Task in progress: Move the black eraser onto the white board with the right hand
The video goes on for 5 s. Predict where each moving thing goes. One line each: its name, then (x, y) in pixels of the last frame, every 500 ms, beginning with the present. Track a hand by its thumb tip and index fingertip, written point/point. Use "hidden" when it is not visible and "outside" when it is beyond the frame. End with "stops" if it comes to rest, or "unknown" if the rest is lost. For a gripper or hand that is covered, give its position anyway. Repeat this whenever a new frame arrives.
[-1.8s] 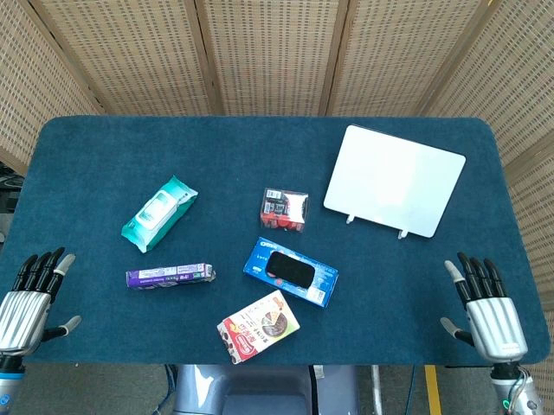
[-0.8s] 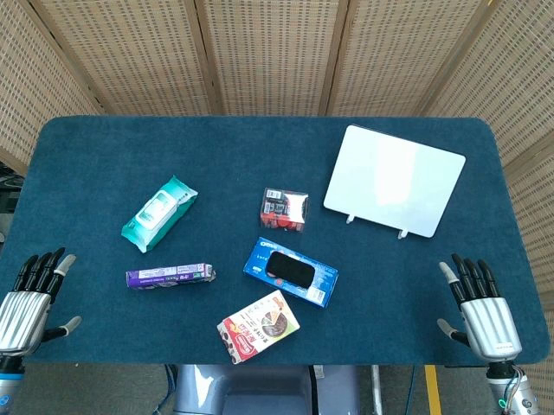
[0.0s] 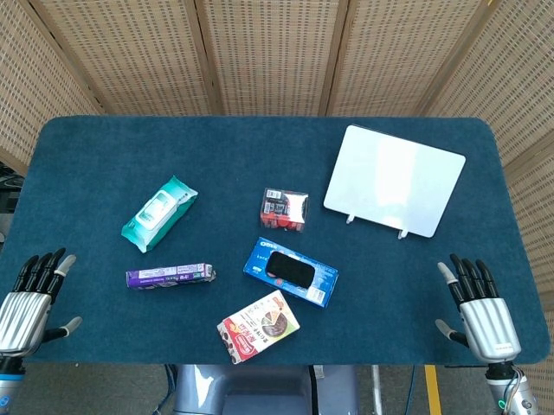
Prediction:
right hand: (437, 322)/(439, 264) (421, 318)/(422, 259) (363, 297)/(356, 246) (324, 287)/(316, 240) (313, 286)/(311, 240) (300, 290)/(303, 244) (288, 296)/(288, 250) (282, 295)/(280, 250) (281, 291)/(281, 247) (280, 287)/(282, 244) (284, 284)/(286, 242)

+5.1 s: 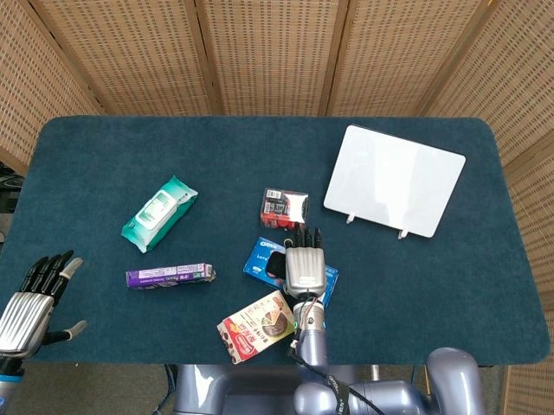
black eraser: (290, 270) (290, 270) (290, 269) (289, 265) (300, 248) (329, 222) (354, 191) (367, 178) (381, 171) (393, 168) (398, 168)
right hand: (285, 284)/(287, 241) (290, 283)/(293, 242) (292, 282)/(293, 245) (293, 280)/(293, 244) (304, 268)/(308, 228) (330, 242)/(339, 205) (352, 211)/(365, 179) (365, 196)/(379, 167) (377, 189)/(391, 161) (387, 186)/(405, 159) (392, 187)/(410, 160)

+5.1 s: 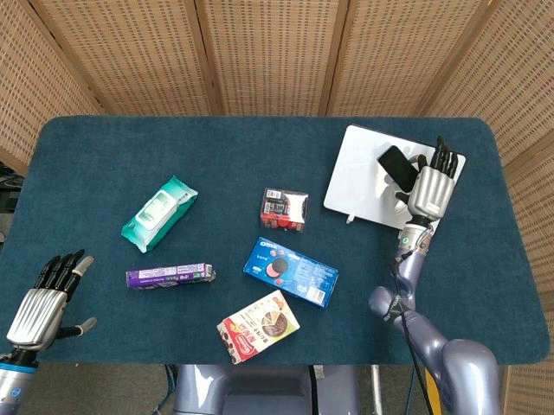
black eraser: (399, 169) (403, 169) (403, 171) (403, 174) (403, 176) stops
right hand: (392, 187)/(411, 160) (395, 186)/(415, 161) (394, 187)/(415, 163) (394, 188)/(413, 165) (395, 190)/(414, 168) (395, 191)/(415, 170) (396, 190)/(415, 169) (396, 190)/(416, 168) (397, 190)/(417, 167) (399, 191)/(423, 164) (402, 193)/(430, 162)

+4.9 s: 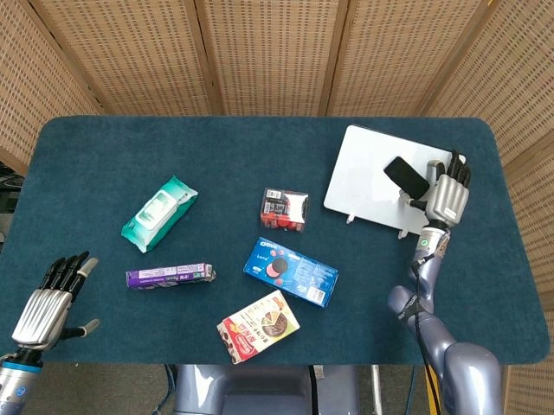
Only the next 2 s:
left hand: (98, 322)/(96, 259) (96, 322)/(94, 259) (96, 323)/(94, 261) (89, 320)/(85, 258) (85, 317)/(80, 257)
right hand: (401, 193)/(428, 163) (405, 195)/(435, 158) (412, 225)/(443, 178) (441, 268)/(457, 221) (458, 294)/(465, 247)

